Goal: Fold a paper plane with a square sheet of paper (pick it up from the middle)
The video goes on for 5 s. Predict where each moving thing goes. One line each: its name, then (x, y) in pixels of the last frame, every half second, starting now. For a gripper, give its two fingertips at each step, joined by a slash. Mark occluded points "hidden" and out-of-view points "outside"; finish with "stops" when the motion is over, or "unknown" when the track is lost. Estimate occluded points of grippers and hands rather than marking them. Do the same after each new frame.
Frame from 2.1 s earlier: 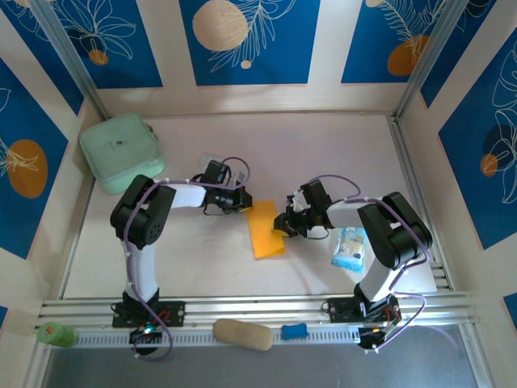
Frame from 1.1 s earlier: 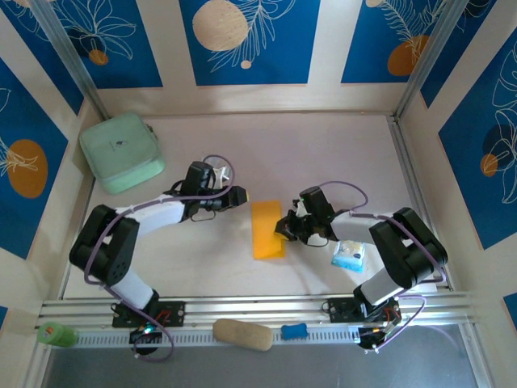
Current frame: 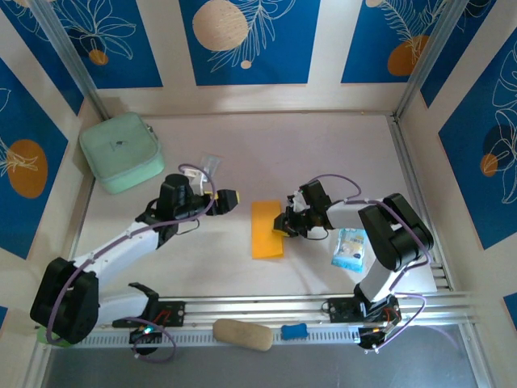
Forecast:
robot's left gripper: (217, 195)/(237, 195) (237, 204)/(247, 206) (260, 229)/(272, 240) (266, 243)/(278, 260) (265, 243)/(277, 264) (272, 241)/(281, 256) (276, 248)/(276, 248) (274, 237)/(274, 237) stops
robot's right gripper: (273, 229)/(275, 230) (275, 229)/(275, 229) (276, 228)/(276, 228) (275, 227)/(276, 227) (276, 226)/(276, 226) (276, 227)/(276, 227) (276, 222)/(278, 225) (290, 219)/(296, 224) (283, 242)/(284, 242) stops

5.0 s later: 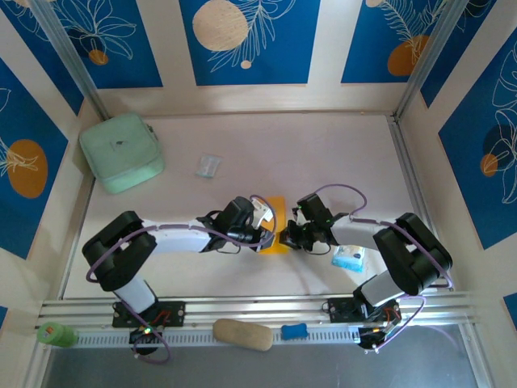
robot's left gripper: (273, 238)/(273, 239) (273, 237)/(273, 237) (271, 233)/(271, 233) (266, 233)/(266, 233) (267, 229)/(267, 229) (267, 230)/(267, 230) (262, 236)/(262, 236) (262, 236)/(262, 236) (259, 232)/(259, 232) stops

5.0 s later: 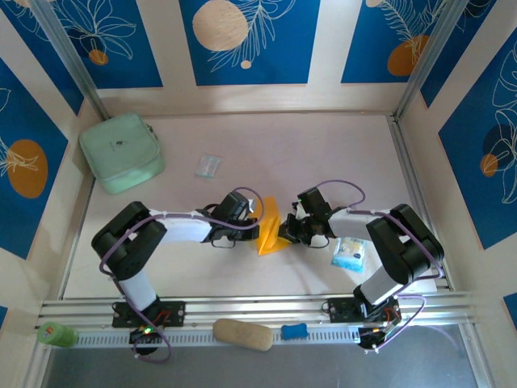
robot's right gripper: (280, 236)/(280, 237) (282, 236)/(283, 237) (277, 230)/(277, 230) (268, 229)/(268, 229) (268, 229)/(268, 229) (268, 228)/(268, 228) (269, 226)/(269, 226) (267, 230)/(267, 230) (268, 231)/(268, 231) (270, 229)/(270, 229) (274, 227)/(274, 227)

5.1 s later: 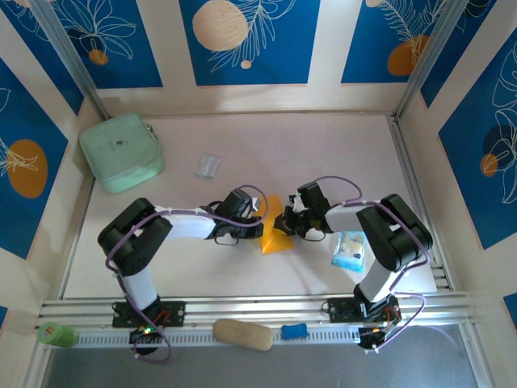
robot's right gripper: (275, 227)/(275, 227) (278, 222)/(278, 222) (282, 218)/(283, 218) (282, 219)/(283, 219) (274, 226)/(275, 226) stops

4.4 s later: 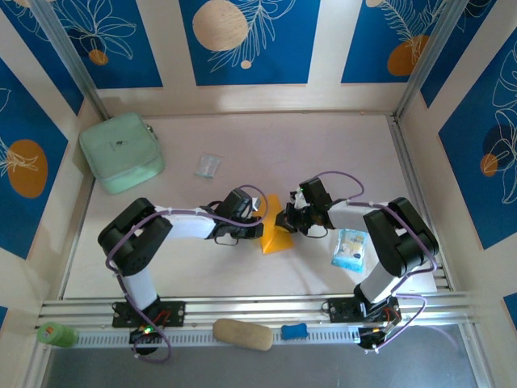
robot's left gripper: (261, 232)/(261, 232) (262, 232)/(262, 232) (262, 232)/(262, 232) (262, 232)/(262, 232) (258, 233)/(261, 233) (263, 229)/(263, 229) (270, 243)/(270, 243) (273, 245)/(273, 245) (267, 249)/(267, 249) (257, 256)/(257, 256) (266, 243)/(266, 243)

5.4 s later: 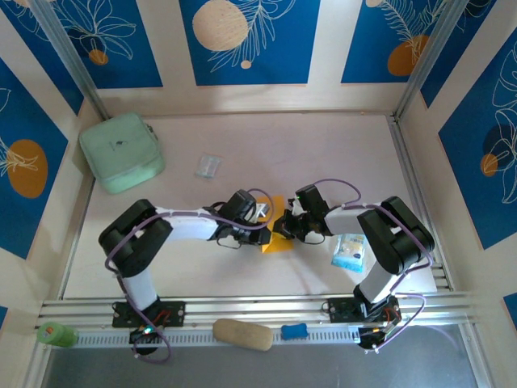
robot's left gripper: (270, 241)/(270, 241) (269, 243)/(269, 243) (269, 243)/(269, 243) (269, 243)/(269, 243) (268, 243)/(268, 243) (273, 238)/(275, 238) (269, 241)/(271, 241) (262, 246)/(264, 247) (254, 251)/(256, 252) (270, 241)/(272, 241) (260, 254)/(262, 254)
robot's right gripper: (274, 231)/(274, 231) (273, 230)/(273, 230) (279, 225)/(279, 225) (285, 213)/(285, 213) (278, 225)/(278, 225) stops

